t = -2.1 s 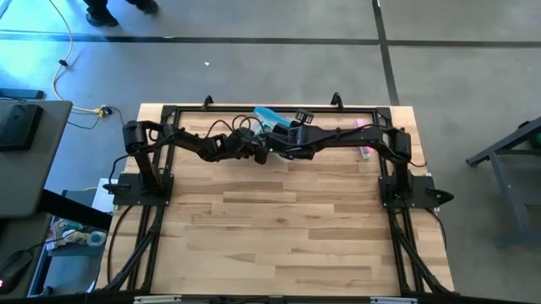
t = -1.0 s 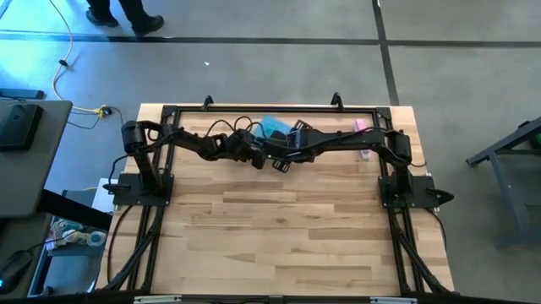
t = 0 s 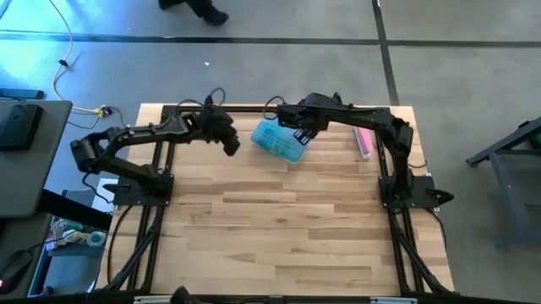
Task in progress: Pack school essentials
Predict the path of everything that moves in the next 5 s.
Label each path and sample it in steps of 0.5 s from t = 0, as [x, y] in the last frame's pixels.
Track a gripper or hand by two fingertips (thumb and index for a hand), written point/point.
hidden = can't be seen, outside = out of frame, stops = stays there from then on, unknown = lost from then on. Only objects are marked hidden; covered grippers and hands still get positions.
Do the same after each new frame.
robot's left gripper: [235, 135]/[238, 139] [236, 119]/[236, 119] [244, 121]/[244, 121] [249, 125]/[249, 125] [249, 125]/[249, 125] [254, 136]/[254, 136] [256, 147]/[256, 147] [257, 154]/[257, 154] [251, 144]/[251, 144] [270, 146]/[270, 146] [271, 148]/[271, 148]
robot's right gripper: [316, 127]/[325, 118] [317, 146]/[327, 140] [315, 153]/[324, 149] [309, 146]/[317, 143] [310, 150]/[310, 149] [312, 142]/[312, 142] [312, 137]/[312, 137] [316, 137]/[316, 137] [319, 131]/[319, 131] [300, 144]/[300, 144] [300, 148]/[300, 148]

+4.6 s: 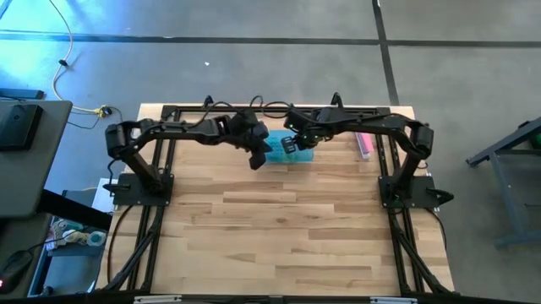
robot's left gripper: [271, 149]/[271, 149] [270, 147]/[270, 147] [268, 151]/[268, 151] [266, 145]/[266, 145] [257, 131]/[257, 131] [246, 125]/[246, 125] [236, 149]/[236, 149] [228, 169]/[228, 169] [210, 169]/[210, 169] [205, 172]/[205, 172] [212, 175]/[212, 175]
robot's right gripper: [300, 145]/[300, 145] [300, 150]/[300, 150] [300, 152]/[300, 152] [300, 148]/[300, 148] [306, 130]/[306, 130] [316, 126]/[316, 126] [327, 144]/[327, 144] [345, 154]/[345, 154] [363, 154]/[363, 154] [367, 152]/[367, 152] [348, 161]/[348, 161]

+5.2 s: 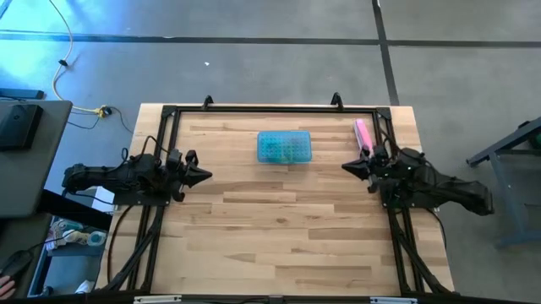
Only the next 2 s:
human hand: [0, 278]/[9, 277] [8, 262]/[20, 269] [12, 258]/[24, 263] stops

